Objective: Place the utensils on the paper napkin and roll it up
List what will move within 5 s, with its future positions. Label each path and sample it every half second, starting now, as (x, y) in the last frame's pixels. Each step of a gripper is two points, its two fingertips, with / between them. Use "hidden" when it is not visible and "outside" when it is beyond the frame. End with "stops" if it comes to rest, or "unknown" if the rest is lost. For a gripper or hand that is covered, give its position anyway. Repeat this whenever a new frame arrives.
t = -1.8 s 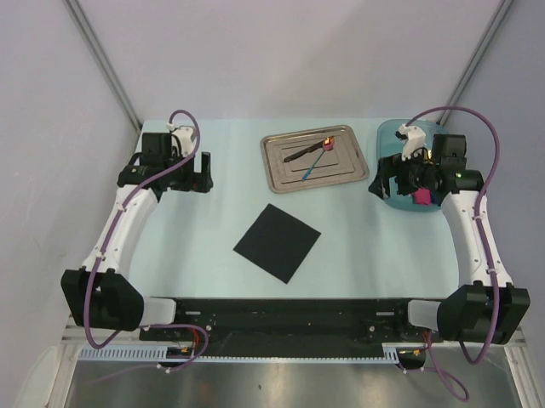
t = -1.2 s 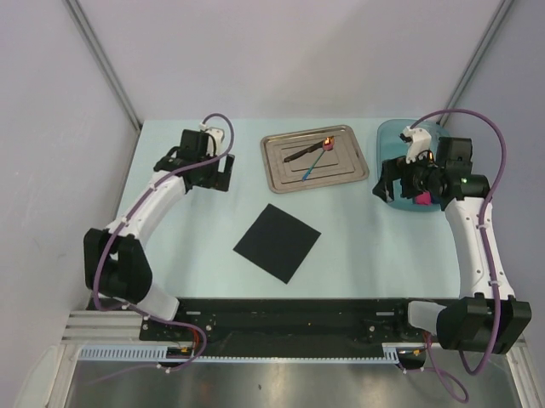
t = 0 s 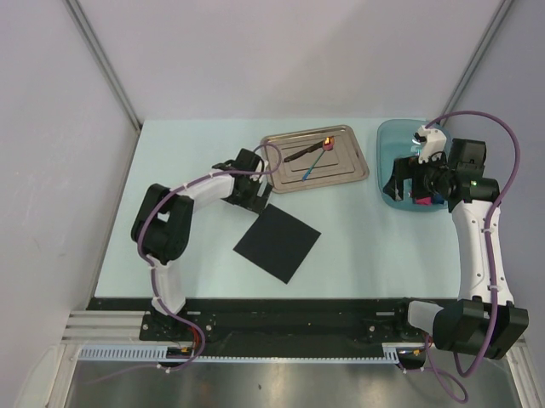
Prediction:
dark knife: (305, 151) (305, 151) (305, 151) (305, 151) (305, 151) (305, 151) (305, 151) (305, 152) (306, 156) (312, 159) (313, 160)
robot's left gripper: (236, 203)/(260, 213) (240, 205)/(263, 214) (243, 202)/(267, 210) (205, 147)/(233, 146) (186, 157)/(214, 152) (175, 163)/(202, 156) (168, 168)/(196, 160) (164, 173)/(191, 165) stops
robot's right gripper: (385, 189)/(412, 183) (387, 189)/(413, 184) (384, 186)/(411, 181) (337, 133)/(363, 129) (303, 131)/(324, 133) (298, 153)/(314, 155) (300, 147)/(314, 150) (301, 150)/(313, 151) (303, 157)/(308, 156) (312, 163)/(318, 162) (308, 164)/(317, 163)

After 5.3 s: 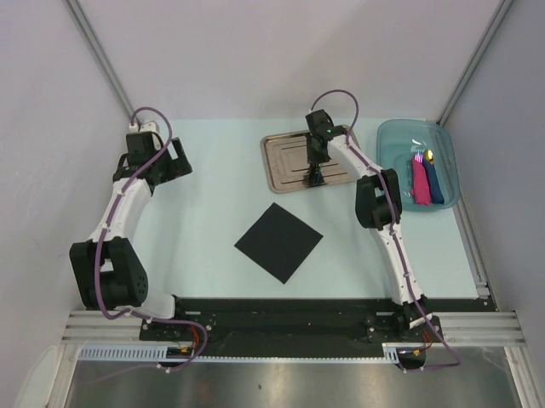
dark knife: (313, 161) (315, 161) (317, 149) (300, 176) (282, 221) (284, 225) stops
robot's left gripper: (163, 176)/(189, 167) (160, 177)/(186, 167) (161, 175)/(187, 165) (160, 180)/(186, 171) (158, 192)/(185, 182) (159, 198)/(187, 189) (160, 200)/(187, 191) (160, 200)/(187, 191) (161, 203)/(188, 194) stops
robot's right gripper: (313, 163)/(318, 163) (316, 161)/(318, 161) (316, 145)/(318, 146) (299, 184)/(301, 184) (282, 224)/(285, 224) (285, 228)/(287, 228) stops

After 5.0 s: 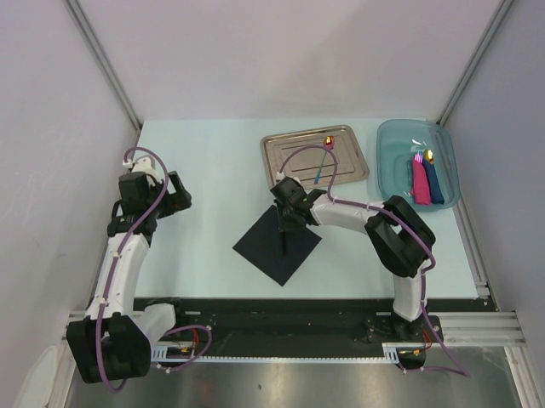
iridescent spoon: (324, 159) (324, 159) (324, 159) (324, 159) (324, 159) (324, 159) (325, 158) (321, 155) (306, 167) (274, 217) (273, 222)
robot's left gripper: (161, 205)/(188, 196) (162, 206)/(189, 197) (162, 206)/(189, 197) (163, 194)/(190, 187) (160, 180)/(187, 173) (158, 182)/(185, 174) (157, 184)/(184, 176) (155, 180)/(182, 172) (153, 180)/(182, 172) (156, 189)/(184, 182) (157, 193)/(185, 185)
robot's right gripper: (281, 229)/(284, 229) (279, 231)/(282, 231) (275, 231)/(282, 231) (292, 169)/(310, 169) (322, 153)/(333, 154) (323, 153)/(331, 153) (327, 156)/(327, 156) (320, 149)/(320, 149) (308, 165)/(308, 165) (272, 211)/(272, 211) (271, 215)/(271, 215)

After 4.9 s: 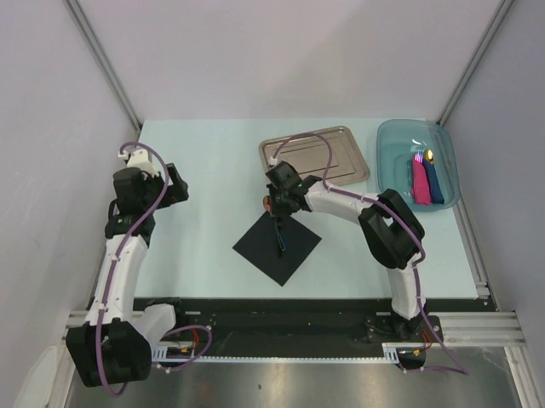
metal tray: (314, 160) (314, 160) (314, 160) (314, 160) (314, 160) (313, 161) (314, 154) (314, 149) stops
robot's left gripper: (156, 192)/(185, 184) (156, 193)/(184, 186) (156, 193)/(184, 186) (156, 194)/(185, 187) (177, 190)/(204, 195) (208, 205)/(229, 219) (207, 202)/(228, 216) (244, 230)/(254, 250) (272, 271)/(272, 291) (284, 276)/(283, 289) (282, 282)/(282, 282)
robot's right gripper: (273, 215)/(273, 215) (269, 215)/(269, 215) (272, 215)/(272, 215) (271, 216)/(273, 216) (264, 207)/(273, 207) (300, 197)/(305, 197) (298, 188)/(303, 188) (299, 189)/(305, 189) (297, 215)/(304, 214) (303, 217)/(310, 216) (305, 216)/(311, 215)

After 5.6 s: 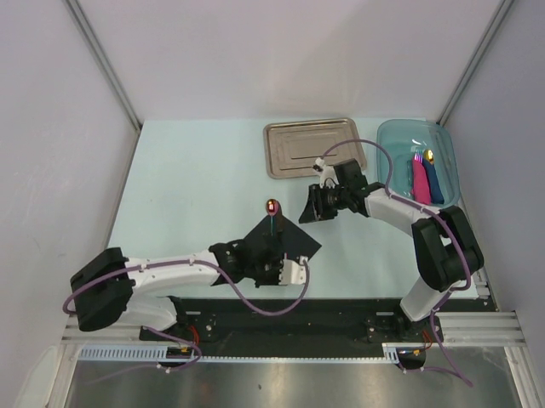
robot's left gripper: (280, 275)/(280, 275) (279, 258)/(279, 258) (276, 251)/(276, 251) (276, 248)/(276, 248) (276, 244)/(277, 246) (265, 234)/(273, 249) (261, 244)/(273, 257) (265, 246)/(272, 253) (271, 246)/(271, 246) (269, 246)/(269, 246) (265, 239)/(268, 241)
robot's right gripper: (299, 221)/(304, 221) (293, 237)/(299, 237) (290, 248)/(297, 249) (287, 253)/(294, 255) (289, 255)/(289, 255) (289, 255)/(289, 255) (289, 254)/(290, 254) (288, 255)/(291, 255) (291, 250)/(296, 251) (286, 250)/(289, 250) (288, 256)/(289, 256)

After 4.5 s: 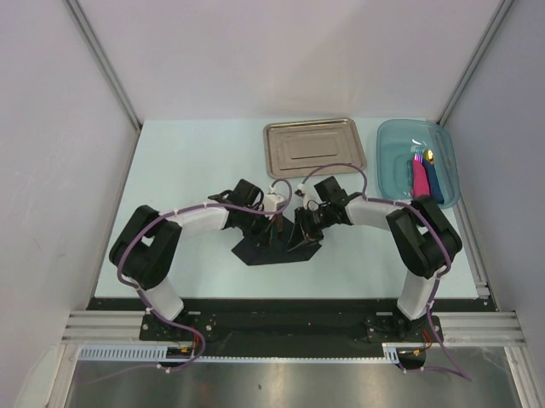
robot's right gripper: (288, 248)/(290, 249) (288, 256)/(289, 256) (288, 256)/(289, 256) (288, 255)/(290, 256) (289, 255)/(290, 255) (290, 252)/(294, 253) (306, 238)/(321, 239) (300, 243)/(309, 246) (294, 236)/(304, 245) (297, 240)/(306, 252) (300, 230)/(306, 242)

